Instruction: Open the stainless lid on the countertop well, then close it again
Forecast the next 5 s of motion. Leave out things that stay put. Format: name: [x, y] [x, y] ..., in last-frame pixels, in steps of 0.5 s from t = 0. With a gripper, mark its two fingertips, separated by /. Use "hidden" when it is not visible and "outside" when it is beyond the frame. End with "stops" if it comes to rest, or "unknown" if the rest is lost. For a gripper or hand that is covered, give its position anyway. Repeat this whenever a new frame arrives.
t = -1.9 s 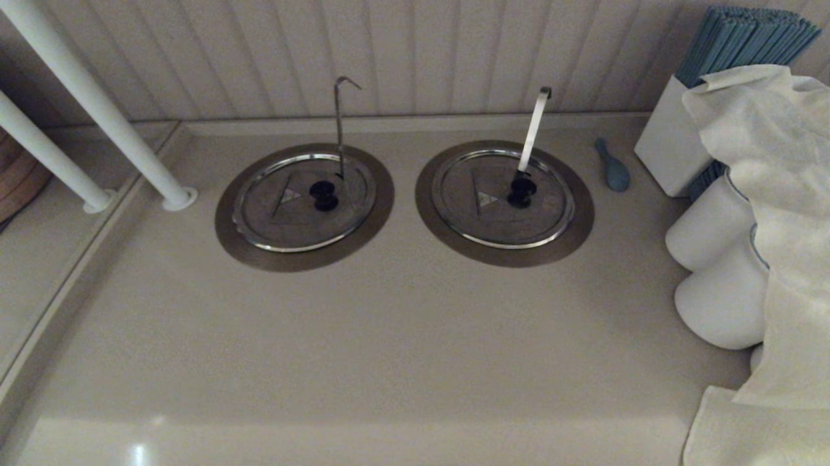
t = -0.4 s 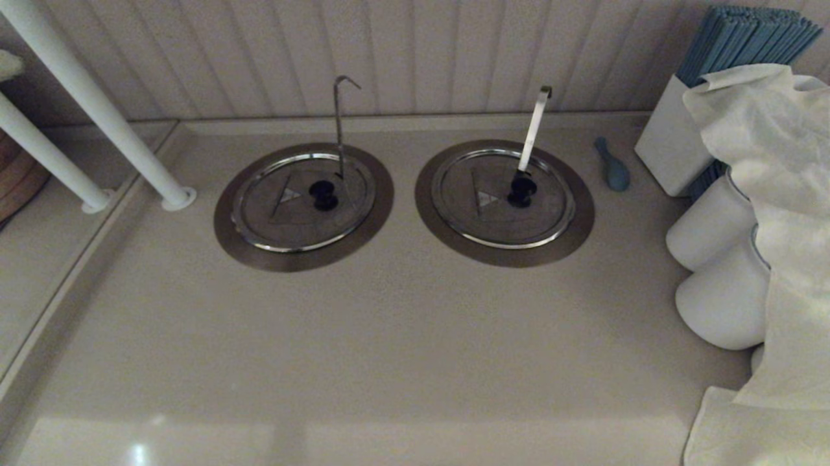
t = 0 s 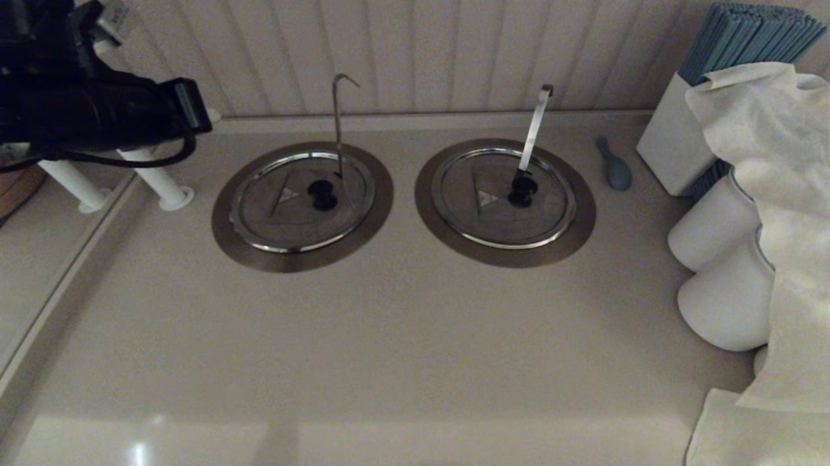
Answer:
robot's left gripper: [215, 116]/[217, 115] [267, 130]/[269, 130] [273, 134]/[274, 133] [287, 119]/[289, 119] [296, 122]/[298, 121] [299, 126]/[301, 126] [313, 140]/[315, 139] [312, 141]/[314, 141] [279, 161]/[309, 154] [261, 158]/[305, 148] [287, 177]/[336, 174]

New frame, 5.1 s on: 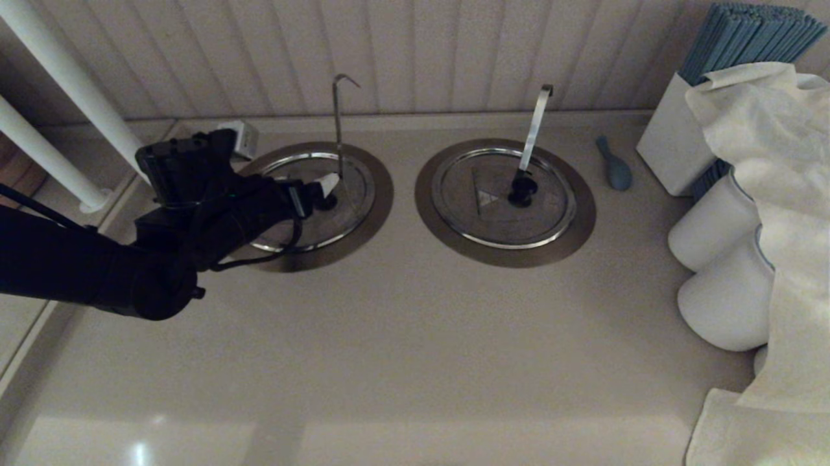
robot's left gripper: [287, 178]/[336, 175] [285, 190]/[337, 191] [287, 194]/[340, 195] [289, 193]/[341, 195] [289, 195]/[341, 198] [286, 195]/[339, 199] [284, 189]/[338, 194] [282, 190]/[336, 192] [281, 188]/[335, 190] [276, 180]/[331, 182] [268, 174]/[324, 175]

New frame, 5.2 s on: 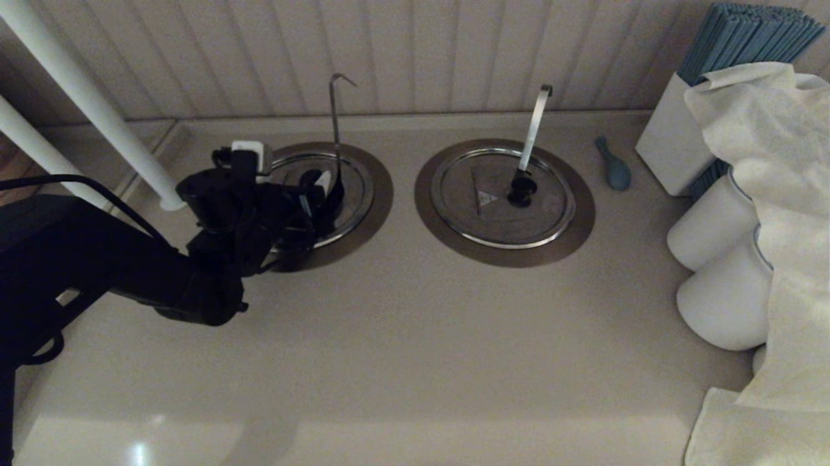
hinged stainless lid with black knob: [305, 189] [301, 185] [294, 181] [295, 182] [294, 181] [285, 179] [274, 178] [254, 186] [243, 190] stops
robot's left gripper: [265, 171]/[321, 172] [252, 164]/[310, 163] [237, 158]/[296, 156] [235, 161]/[293, 158] [239, 165]/[297, 164] [221, 157]/[280, 154] [203, 151]/[263, 148] [161, 136]/[225, 132] [122, 103]/[195, 98] [186, 104]/[245, 92] [236, 119]/[287, 112]

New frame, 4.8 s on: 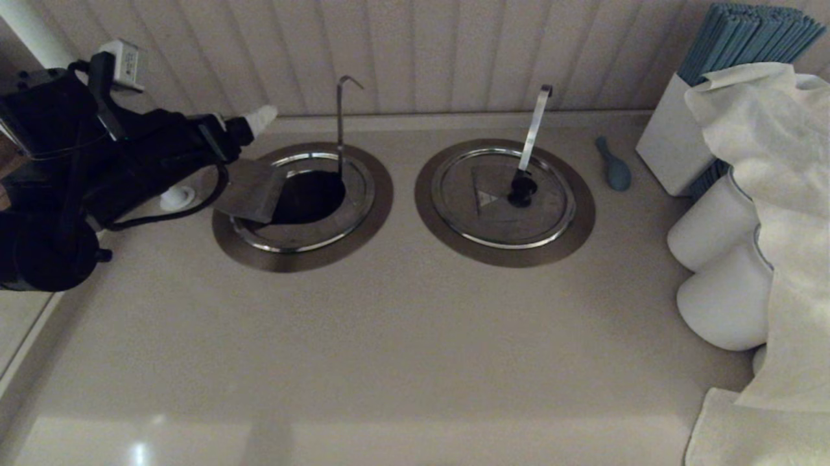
steel ladle with hooked handle: [341, 148] [341, 148] [341, 148] [341, 148] [341, 148] [334, 144] [328, 141] [318, 130] [296, 115] [283, 113] [286, 125]
robot's left gripper: [219, 117]/[272, 109] [269, 129]/[318, 126] [299, 135]/[346, 134] [311, 144]/[357, 143] [316, 147]/[362, 145] [323, 147]/[354, 146] [339, 145]/[341, 145] [334, 137]/[336, 137] [311, 118]/[313, 117] [287, 108]/[290, 108] [288, 124]/[290, 124]

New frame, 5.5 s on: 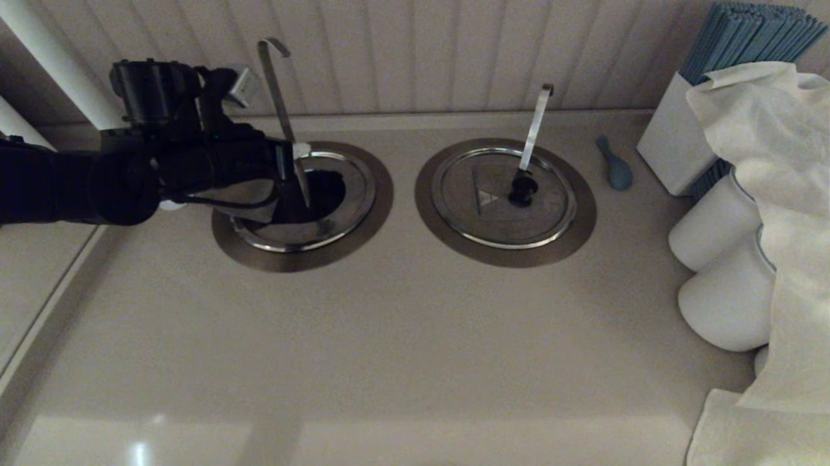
steel ladle with hooked handle: [289, 136] [293, 135] [287, 128] [284, 130] [294, 153] [295, 152] [295, 151] [296, 143] [288, 142] [278, 150] [282, 158]
robot's left gripper: [304, 144]/[307, 144] [313, 146]/[315, 146] [303, 134]/[305, 134] [296, 128]/[298, 128] [304, 154]/[307, 155] [303, 171]/[305, 172] [308, 168]/[311, 168] [313, 152]/[315, 152] [301, 138]/[303, 138] [285, 156]/[288, 156] [300, 172]/[303, 173]

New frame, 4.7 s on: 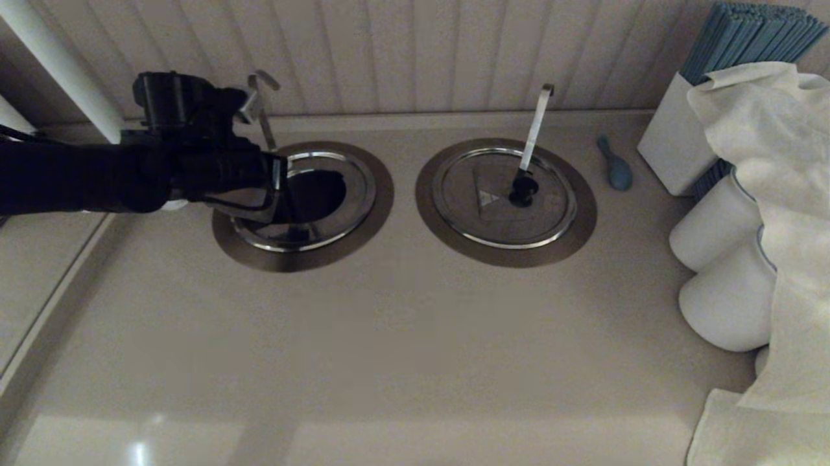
steel ladle with hooked handle: [274, 154] [292, 159] [308, 152] [305, 146] [319, 150] [332, 153] [337, 156] [342, 159] [344, 163] [345, 172] [346, 179]
robot's left gripper: [288, 161]/[290, 162] [309, 172]/[312, 172] [326, 161]/[328, 161] [322, 154]/[325, 154] [337, 161]/[340, 161] [337, 163]/[343, 163] [327, 147]/[363, 148] [327, 146]/[376, 147] [329, 147]/[382, 149] [312, 151]/[367, 154] [310, 152]/[366, 156]

